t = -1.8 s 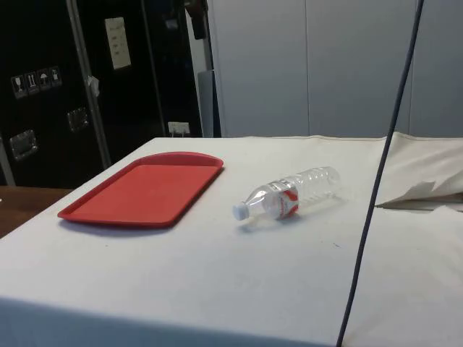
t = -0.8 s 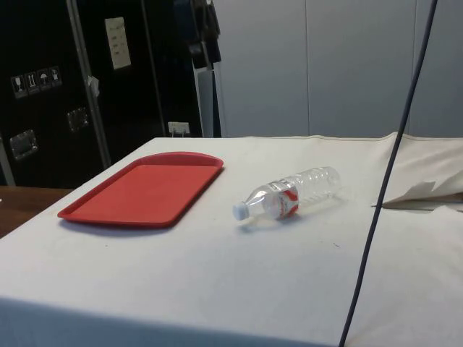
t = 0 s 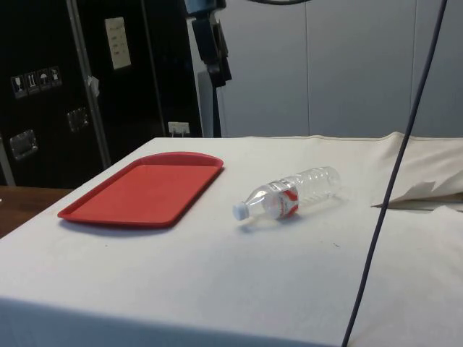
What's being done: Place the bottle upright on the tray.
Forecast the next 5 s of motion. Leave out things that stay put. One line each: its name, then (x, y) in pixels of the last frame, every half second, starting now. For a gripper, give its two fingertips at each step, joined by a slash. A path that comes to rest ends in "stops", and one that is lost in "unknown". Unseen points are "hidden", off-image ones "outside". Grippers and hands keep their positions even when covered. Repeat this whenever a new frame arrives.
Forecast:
black two-finger gripper: (219, 86)/(226, 80) (230, 99)/(232, 92) (235, 108)/(235, 100) (240, 119)/(239, 111) (246, 134)/(244, 124) (256, 149)/(251, 139) (266, 163)/(259, 152) (274, 171)/(266, 160) (279, 175)/(271, 163) (282, 179)/(274, 167) (287, 196)/(279, 183)

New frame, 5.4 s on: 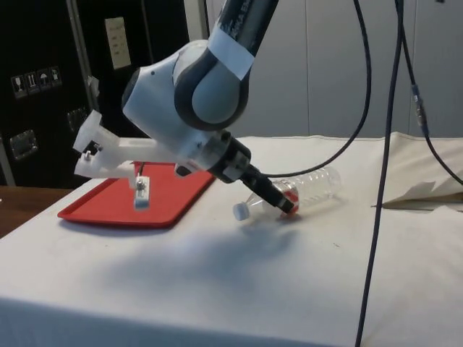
clear plastic bottle with red label: (290, 194) (291, 194) (291, 194) (291, 194) (293, 193) (296, 192) (285, 179) (275, 167) (266, 155) (256, 146) (240, 143)
black two-finger gripper: (291, 210)/(282, 195) (293, 211)/(284, 197) (293, 211)/(285, 197) (294, 211)/(285, 197) (291, 207)/(285, 196) (289, 202)/(285, 196) (278, 189)/(274, 182) (266, 175)/(264, 169) (257, 161)/(255, 156) (246, 151)/(244, 146) (231, 148)/(229, 143)

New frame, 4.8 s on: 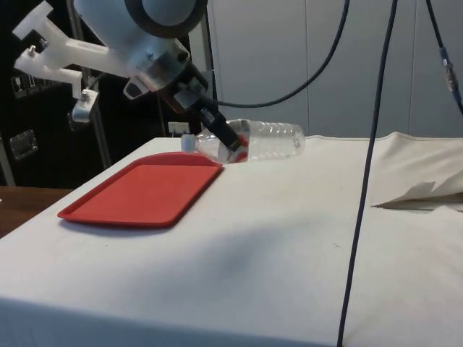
clear plastic bottle with red label: (246, 142) (232, 145) (221, 142) (213, 132) (204, 124) (192, 116) (181, 111) (170, 107) (161, 104) (153, 103) (152, 100)
black two-finger gripper: (236, 147)/(234, 142) (223, 149)/(222, 144) (211, 146)/(211, 141) (203, 134)/(204, 129) (193, 124)/(195, 121) (183, 116)/(185, 112) (171, 110)/(174, 107) (160, 106)/(164, 102) (150, 102)/(154, 99) (143, 100)/(148, 98) (143, 97)/(148, 95)

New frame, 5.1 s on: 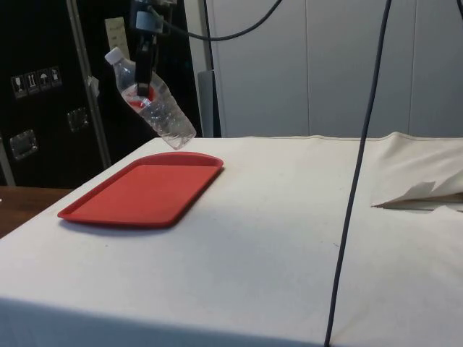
clear plastic bottle with red label: (151, 100) (153, 97) (150, 95) (143, 93) (139, 94) (137, 96) (135, 99) (136, 105) (134, 109) (129, 109) (129, 114)
black two-finger gripper: (143, 96)/(148, 94) (145, 93)/(151, 90) (143, 91)/(149, 89) (135, 89)/(142, 87) (131, 90)/(137, 88) (130, 92)/(136, 90) (129, 94)/(135, 93) (129, 100)/(136, 98) (127, 105)/(135, 103) (120, 104)/(129, 103) (120, 109)/(129, 107)

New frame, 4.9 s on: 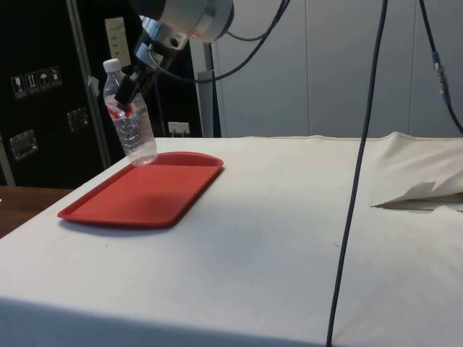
clear plastic bottle with red label: (130, 114) (126, 114) (122, 115) (119, 117) (119, 121) (121, 124) (123, 127) (123, 126) (122, 125) (125, 125) (123, 121)
black two-finger gripper: (121, 108)/(130, 107) (116, 109)/(126, 108) (112, 109)/(122, 109) (110, 111)/(119, 111) (110, 116)/(119, 116) (111, 119)/(121, 119) (113, 122)/(122, 122) (113, 121)/(122, 121) (111, 120)/(122, 120) (114, 121)/(124, 120) (109, 116)/(122, 116)

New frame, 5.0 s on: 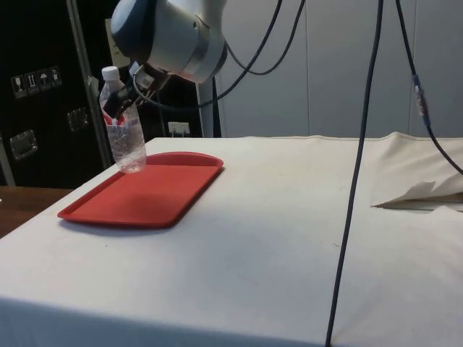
clear plastic bottle with red label: (123, 121) (121, 124) (122, 128) (124, 134) (125, 141) (126, 144) (127, 144) stops
black two-finger gripper: (109, 116)/(122, 116) (107, 116)/(121, 118) (107, 120)/(121, 122) (109, 126)/(122, 128) (110, 133)/(123, 134) (111, 136)/(124, 137) (111, 136)/(124, 138) (112, 137)/(125, 139) (111, 137)/(127, 139) (108, 137)/(131, 140) (105, 136)/(135, 141)

